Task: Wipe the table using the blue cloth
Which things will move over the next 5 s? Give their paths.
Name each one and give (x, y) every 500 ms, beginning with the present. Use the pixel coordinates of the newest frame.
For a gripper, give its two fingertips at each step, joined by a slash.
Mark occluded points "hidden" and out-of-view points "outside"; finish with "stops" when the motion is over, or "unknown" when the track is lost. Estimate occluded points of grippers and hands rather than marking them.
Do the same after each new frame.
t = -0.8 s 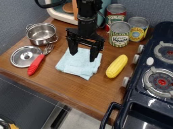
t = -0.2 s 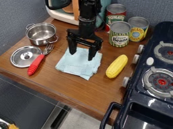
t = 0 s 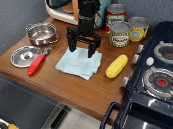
light blue cloth: (79, 63) (80, 63) (80, 63) (80, 63) (79, 66) (77, 73) (77, 77) (79, 72) (82, 64) (86, 56) (82, 66)
black robot gripper: (72, 52)/(89, 57) (72, 59)/(89, 64) (72, 63)/(89, 68) (72, 63)/(89, 69) (71, 66)/(88, 72) (69, 73)/(86, 79) (68, 76)/(85, 83) (70, 70)/(87, 77) (74, 62)/(89, 69) (78, 56)/(93, 62) (74, 66)/(90, 72)

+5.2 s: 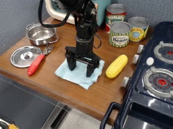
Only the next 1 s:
black robot gripper: (72, 70)/(88, 77) (71, 71)/(88, 78) (71, 67)/(88, 74)

